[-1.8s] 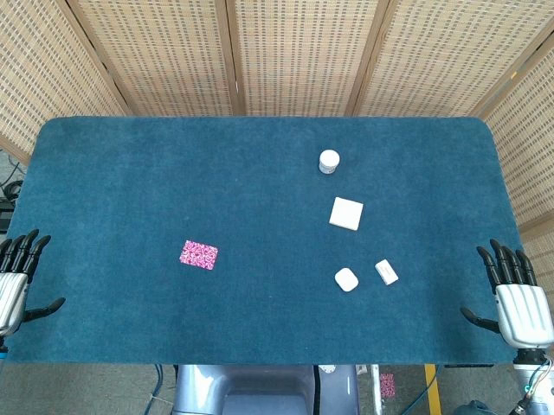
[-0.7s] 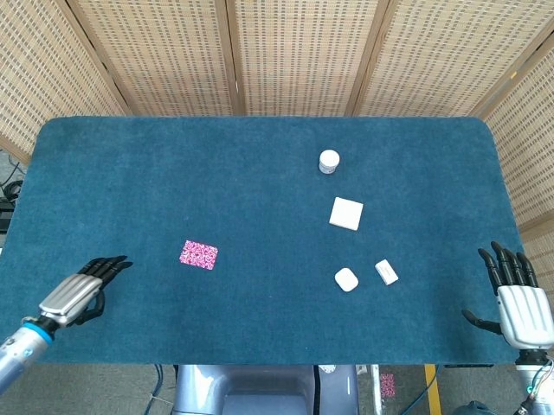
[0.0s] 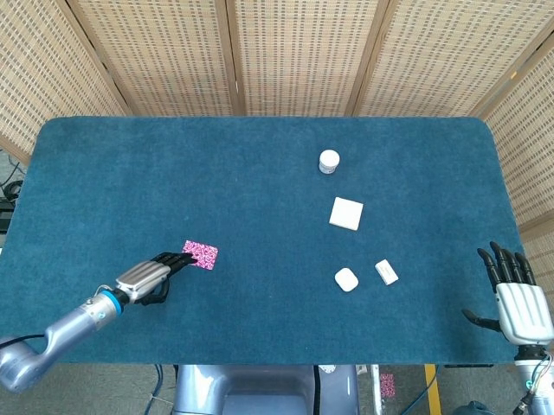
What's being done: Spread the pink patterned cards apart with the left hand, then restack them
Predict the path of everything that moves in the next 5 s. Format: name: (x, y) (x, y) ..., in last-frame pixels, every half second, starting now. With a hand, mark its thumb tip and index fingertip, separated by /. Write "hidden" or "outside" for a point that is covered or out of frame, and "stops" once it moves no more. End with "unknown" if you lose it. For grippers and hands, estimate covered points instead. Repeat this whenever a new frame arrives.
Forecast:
pink patterned card: (198, 254) (198, 254) (191, 250) (176, 244) (165, 241) (165, 241) (163, 240) (139, 236) (128, 235) stops
pink patterned card: (199, 255) (199, 255) (199, 255) (197, 254) (196, 253) (196, 253) (194, 250) (174, 237) (164, 232) stops
left robot hand: (167, 280)/(197, 260) (188, 275)/(216, 256) (182, 272)/(208, 253) (170, 265)/(193, 246) (153, 259)/(175, 238) (155, 259)/(180, 239) (164, 263)/(189, 243) (142, 256)/(164, 237) (120, 252)/(142, 231) (111, 245)/(131, 222) (117, 242)/(123, 194)

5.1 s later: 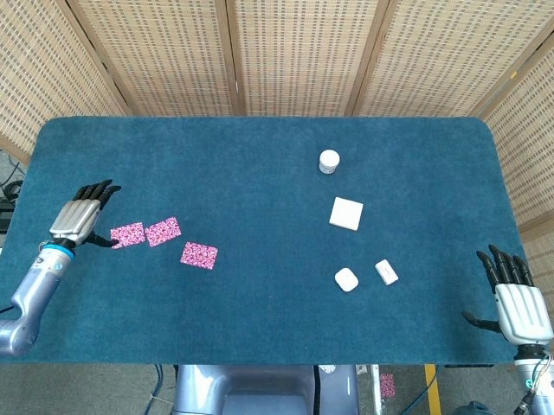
pink patterned card: (199, 255) (199, 255) (199, 255) (199, 255) (199, 255) (199, 255) (199, 255) (197, 253) (189, 239) (166, 228) (165, 230)
left robot hand: (119, 241)/(121, 188) (153, 243)/(164, 206) (180, 260)/(192, 227) (195, 268)/(206, 241) (194, 267)/(205, 242) (195, 268)/(204, 243) (195, 268)/(204, 244) (192, 264)/(201, 242) (183, 252)/(192, 228) (165, 241)/(168, 217) (166, 243)/(161, 221)

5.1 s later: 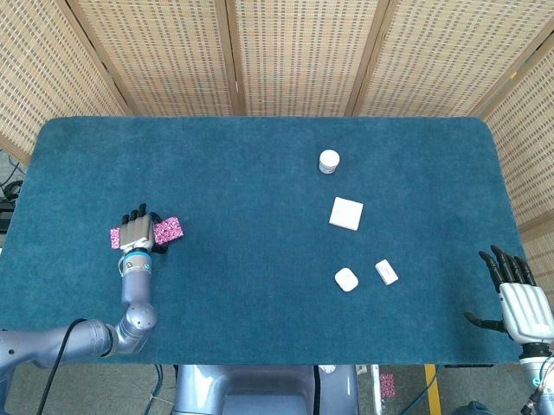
left robot hand: (167, 245)/(161, 222) (164, 242)/(158, 220) (167, 244)/(161, 222) (169, 244)/(161, 223) (165, 246)/(151, 203) (154, 245)/(141, 203) (133, 248)/(122, 217) (129, 248)/(119, 220) (131, 248)/(121, 223) stops

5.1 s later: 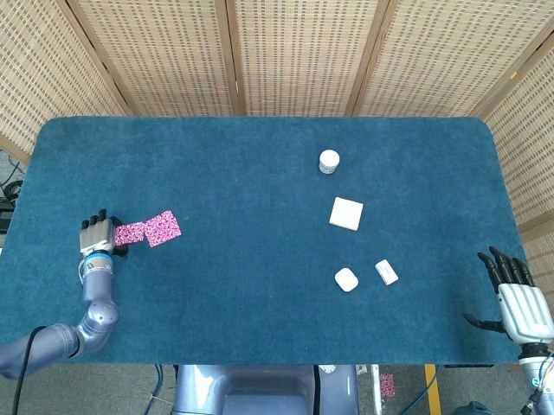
pink patterned card: (127, 233) (118, 225) (134, 220) (151, 221) (156, 225) (159, 227) (159, 227) stops
left robot hand: (127, 246)/(122, 225) (118, 235)/(112, 217) (134, 232)/(129, 213) (151, 232)/(146, 214) (158, 236)/(152, 218) (159, 239)/(150, 215) (160, 243)/(153, 208) (173, 250)/(177, 216) (161, 239)/(165, 207) (166, 246)/(171, 214) (167, 248)/(172, 218)

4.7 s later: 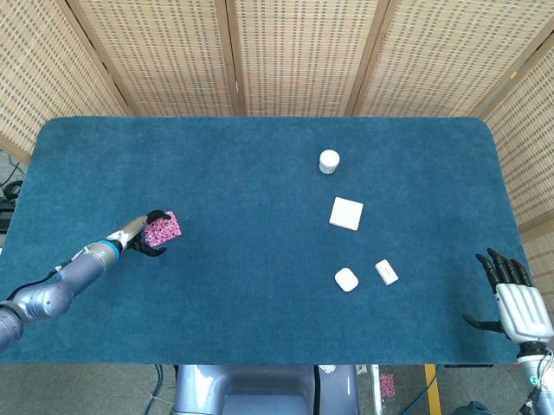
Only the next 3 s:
left robot hand: (166, 248)/(171, 218) (168, 247)/(172, 218) (173, 236)/(177, 206) (184, 237)/(188, 208) (189, 239)/(194, 209) (184, 238)/(187, 200) (133, 232)/(126, 177)

